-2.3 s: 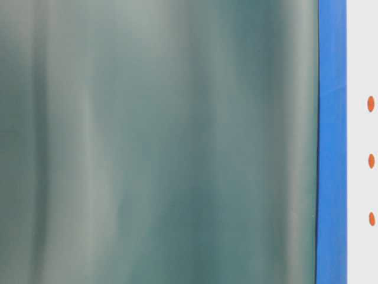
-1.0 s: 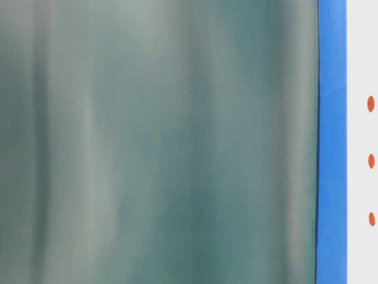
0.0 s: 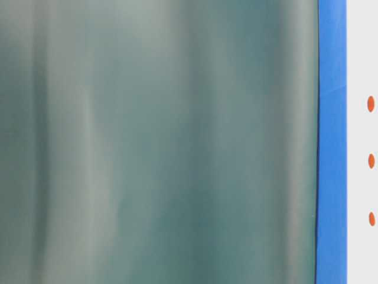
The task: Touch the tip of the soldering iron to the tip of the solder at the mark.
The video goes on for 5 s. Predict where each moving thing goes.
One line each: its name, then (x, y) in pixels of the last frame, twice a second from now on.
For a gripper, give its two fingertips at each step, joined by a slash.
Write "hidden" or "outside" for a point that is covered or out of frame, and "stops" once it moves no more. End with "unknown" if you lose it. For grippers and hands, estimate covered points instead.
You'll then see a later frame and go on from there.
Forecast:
red-handled soldering iron: hidden hidden hidden (269, 69) (275, 72) (284, 75) (292, 76) (300, 80) (314, 96) (330, 114) (336, 121)
yellow solder wire: hidden hidden hidden (302, 253) (313, 257) (338, 259) (363, 256) stops
right gripper: outside outside outside (277, 27)/(272, 22) (283, 35)/(278, 30) (291, 42)/(286, 36) (299, 44)/(294, 39) (307, 51)/(303, 45) (322, 69)/(317, 63) (339, 89)/(334, 83) (345, 97)/(340, 92)

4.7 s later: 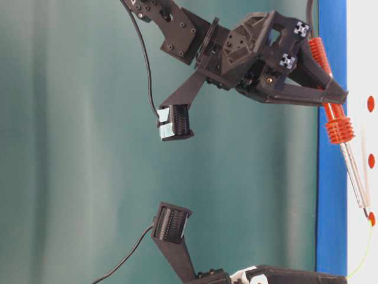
red-handled soldering iron: (337, 121) (336, 121) (336, 120) (337, 119) (338, 119) (338, 119) (338, 119) (337, 120) (314, 101) (285, 78) (272, 63)
yellow solder wire: (364, 254) (364, 254) (364, 254) (364, 254) (364, 254) (364, 255) (353, 259) (309, 274) (302, 272) (304, 266) (311, 256)
right gripper: (346, 98)/(341, 92) (345, 97)/(340, 91) (345, 97)/(340, 91) (346, 95)/(341, 89) (347, 95)/(342, 89) (347, 95)/(342, 89) (347, 95)/(342, 89) (346, 96)/(341, 90) (323, 73)/(318, 67) (294, 44)/(289, 39) (281, 25)/(276, 20)

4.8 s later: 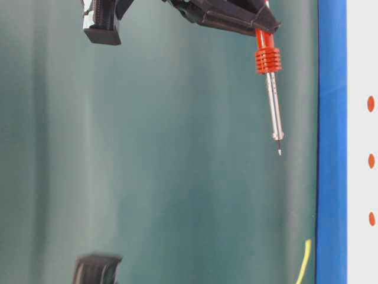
red-handled soldering iron: (269, 64) (277, 61) (286, 58) (305, 64) (337, 74) (348, 73) stops
yellow solder wire: (305, 262) (318, 247) (330, 231) (334, 229) (334, 231) stops
left gripper: outside outside (350, 220)/(347, 213) (350, 223)/(347, 216) (351, 225)/(348, 218) stops
right gripper: (278, 27)/(273, 22) (285, 21)/(281, 16) (293, 15)/(288, 10) (312, 22)/(307, 17) (344, 36)/(339, 31) (356, 38)/(352, 32) stops

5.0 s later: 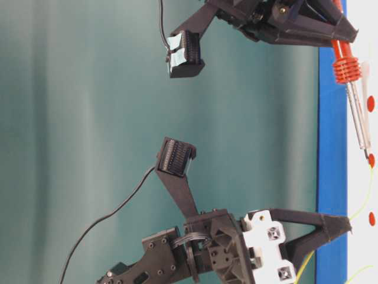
red-handled soldering iron: (347, 72) (347, 72) (347, 72) (318, 58) (289, 44) (274, 34) (281, 33) (284, 32) (288, 32) (311, 31) (335, 30)
yellow solder wire: (334, 232) (306, 237) (303, 250) (292, 238) (281, 226) (282, 213) (299, 199) (304, 199) (307, 203) stops
left gripper: (351, 227)/(348, 219) (315, 238)/(312, 230) (289, 278)/(285, 271) (285, 256)/(282, 249) (282, 234)/(278, 227) (300, 201)/(297, 193) (344, 158)/(340, 150) (352, 159)/(348, 151) (356, 163)/(352, 155) stops

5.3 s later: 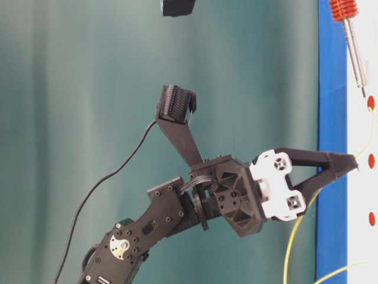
red-handled soldering iron: (349, 30) (351, 31) (353, 33) (353, 33) (353, 33) (353, 33) (328, 34) (287, 36) (243, 38) (197, 40) hidden
yellow solder wire: (308, 205) (308, 205) (308, 205) (308, 205) (304, 206) (294, 209) (287, 213) (282, 218) (284, 230) (292, 246) hidden
left gripper: (357, 165)/(354, 157) (357, 165)/(354, 157) (357, 165)/(354, 157) (357, 165)/(354, 157) (352, 166)/(348, 158) (338, 168)/(334, 160) (316, 188)/(313, 180) (290, 219)/(286, 212) outside outside outside

